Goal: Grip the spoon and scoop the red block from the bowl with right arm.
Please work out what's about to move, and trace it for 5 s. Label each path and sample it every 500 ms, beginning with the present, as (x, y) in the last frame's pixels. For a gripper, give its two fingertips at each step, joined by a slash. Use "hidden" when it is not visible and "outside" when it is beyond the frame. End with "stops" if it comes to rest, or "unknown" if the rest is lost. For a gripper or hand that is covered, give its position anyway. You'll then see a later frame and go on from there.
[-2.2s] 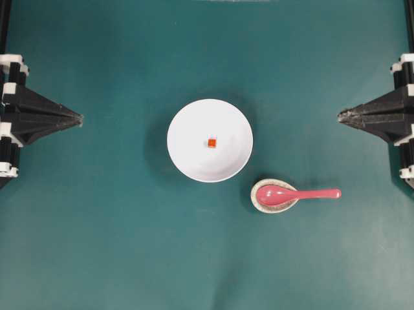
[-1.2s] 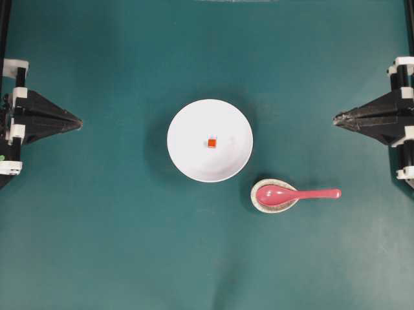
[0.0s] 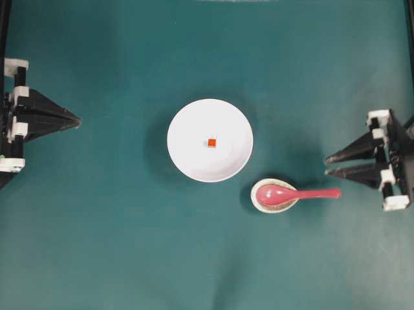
pink spoon: (295, 194) (295, 194) (295, 194) (295, 194) (295, 194) (295, 194) (295, 195) (294, 195) (294, 192) (294, 187) (293, 177)
robot's right gripper: (335, 180)/(330, 151) (317, 194)/(315, 165) (316, 202)/(314, 169) (322, 210)/(318, 177) (330, 207)/(324, 174) (325, 210)/(320, 177) (324, 208)/(320, 179) (324, 207)/(320, 180) (324, 205)/(320, 182) (327, 201)/(323, 178) (322, 190)/(319, 167)

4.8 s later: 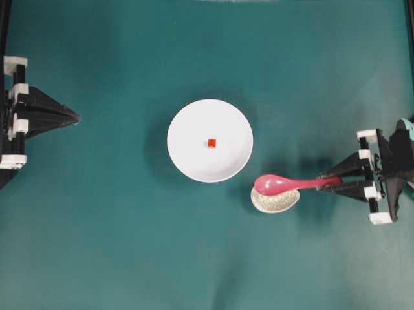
pink spoon: (294, 184) (291, 162) (283, 138) (268, 130) (250, 128) (240, 129) (236, 135) (226, 139) (211, 141) (201, 140) (199, 137)
small red block: (212, 143) (212, 143) (212, 143) (212, 143) (212, 143) (212, 143) (212, 143) (204, 143) (190, 145) (181, 143) (179, 140)
robot's right gripper: (324, 194)/(321, 170) (321, 173)/(319, 149) (316, 148)/(315, 124) (300, 130)/(302, 107) (272, 132)/(274, 109) (256, 130)/(258, 107) (250, 132)/(252, 110) (243, 138)/(244, 116) (225, 139)/(226, 117) (213, 140)/(217, 118) (210, 138)/(214, 116)

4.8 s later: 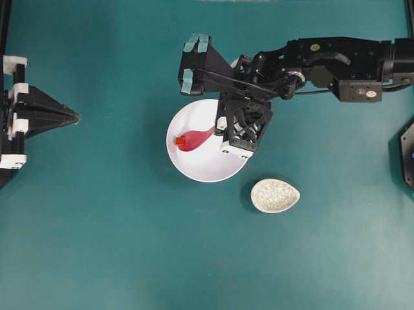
pink spoon: (197, 138) (201, 136) (205, 133) (203, 135) (201, 139) (206, 137) (211, 135) (219, 133) (227, 131) stops
small red block: (180, 141) (179, 140) (178, 139) (177, 142) (175, 143) (181, 139) (187, 135) (195, 133) (201, 131) stops
robot's right gripper: (210, 138)/(214, 116) (214, 138)/(218, 116) (222, 135)/(226, 114) (221, 138)/(225, 117) (218, 142)/(223, 120) (217, 145)/(222, 124) (227, 143)/(231, 122) (239, 142)/(244, 121) (250, 141)/(254, 119) (256, 138)/(260, 115) (257, 136)/(260, 113)

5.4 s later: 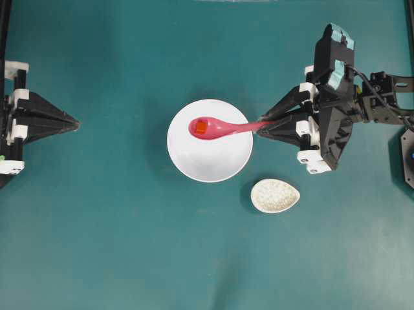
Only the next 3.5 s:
pink spoon: (228, 129) (225, 124) (223, 121) (224, 122) (225, 124) stops
small red block: (201, 127) (198, 123) (196, 119) (197, 121) (198, 123) stops

